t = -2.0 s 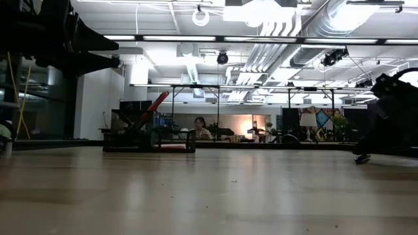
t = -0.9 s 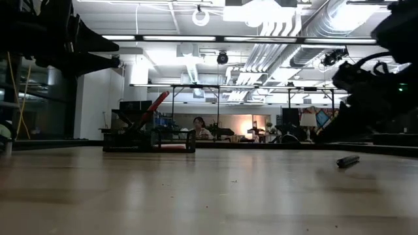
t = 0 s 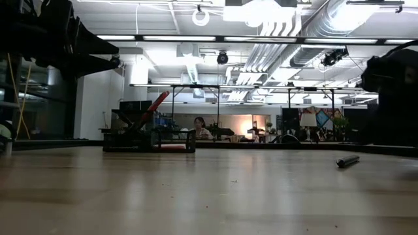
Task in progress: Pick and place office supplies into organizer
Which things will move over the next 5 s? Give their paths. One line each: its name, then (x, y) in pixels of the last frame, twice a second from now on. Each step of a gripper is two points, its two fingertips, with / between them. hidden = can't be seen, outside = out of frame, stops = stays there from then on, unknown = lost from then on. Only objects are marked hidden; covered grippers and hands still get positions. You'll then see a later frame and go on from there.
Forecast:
black pen: (348, 161) (348, 161) (344, 161) (340, 161) (338, 161) (332, 162) (325, 162) stops
robot's right gripper: (355, 141)/(355, 141) (364, 152)/(364, 152) (348, 156)/(348, 156) (319, 159)/(319, 159) (300, 147)/(300, 147) (309, 158)/(309, 158) (283, 160)/(283, 160) (299, 120)/(299, 120) (339, 129)/(341, 132) (317, 131)/(319, 134) (284, 133)/(291, 137)

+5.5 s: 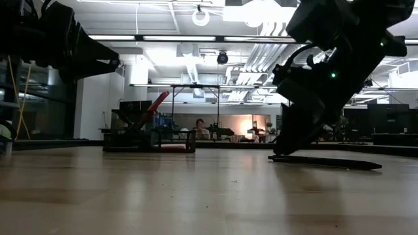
black pen: (325, 162) (325, 162) (312, 157) (266, 145) (221, 157) (221, 157) (221, 157) (221, 157) (211, 138) (193, 105) (174, 77)
robot's left gripper: (115, 68)/(118, 57) (115, 69)/(118, 58) (115, 69)/(118, 58) (115, 69)/(118, 58) (116, 66)/(118, 55) (116, 67)/(118, 55) (115, 69)/(118, 58) (115, 73)/(116, 64) (116, 69)/(116, 56) (117, 67)/(116, 51) (118, 54)/(110, 31)
robot's right gripper: (277, 152)/(283, 152) (273, 161)/(279, 161) (260, 152)/(261, 152) (229, 125)/(229, 125) (201, 83)/(201, 84) (220, 115)/(223, 120) (240, 142)/(242, 143) (239, 166)/(242, 164) (230, 156)/(231, 156) (201, 107)/(202, 108) (188, 79)/(189, 80)

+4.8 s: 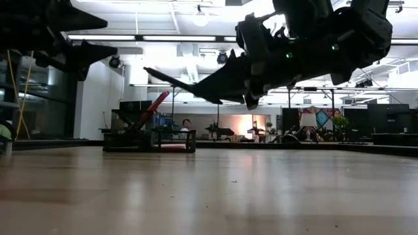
black pen: (183, 86) (160, 68) (150, 61) (148, 60) (146, 59) (146, 59) (146, 59) (142, 56) (137, 54) (133, 57) (129, 84)
robot's left gripper: (117, 50)/(108, 27) (122, 58)/(116, 36) (124, 55)/(117, 34) (124, 55)/(120, 41) (124, 51)/(121, 41) (123, 45)/(122, 42) (123, 44)/(123, 43) (125, 50)/(125, 49) (130, 32)/(130, 31) (120, 29)/(121, 29) (124, 68)/(125, 68)
robot's right gripper: (195, 90)/(195, 91) (170, 71)/(170, 72) (160, 63)/(161, 64) (155, 62)/(156, 63) (154, 61)/(155, 62) (154, 61)/(155, 62) (155, 61)/(160, 67) (175, 107)/(183, 112) (203, 134)/(210, 134) stops

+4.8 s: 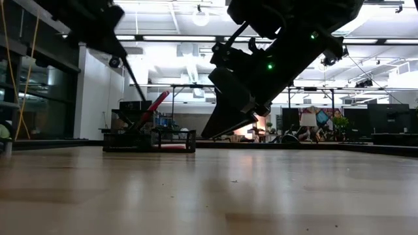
black pen: (131, 74) (127, 100) (131, 123) (132, 128) stops
robot's left gripper: (124, 54)/(125, 54) (124, 79)/(125, 79) (132, 103)/(134, 103) (138, 82)/(148, 78) (130, 33)/(111, 5) (99, 59)/(75, 44) (98, 58)/(75, 43) (93, 47)/(72, 31) (104, 50)/(92, 37) (104, 49)/(80, 33) (103, 55)/(75, 42)
robot's right gripper: (205, 136)/(212, 136) (205, 136)/(212, 136) (205, 136)/(212, 136) (208, 138)/(216, 138) (186, 111)/(191, 118) (237, 112)/(235, 116) (280, 82)/(275, 88) (296, 69)/(290, 75) (297, 85)/(290, 90) (296, 83)/(289, 89) (300, 98)/(293, 104)

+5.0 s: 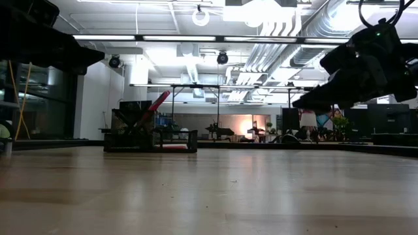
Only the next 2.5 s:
robot's right gripper: (300, 98)/(293, 104) (306, 114)/(299, 119) stops

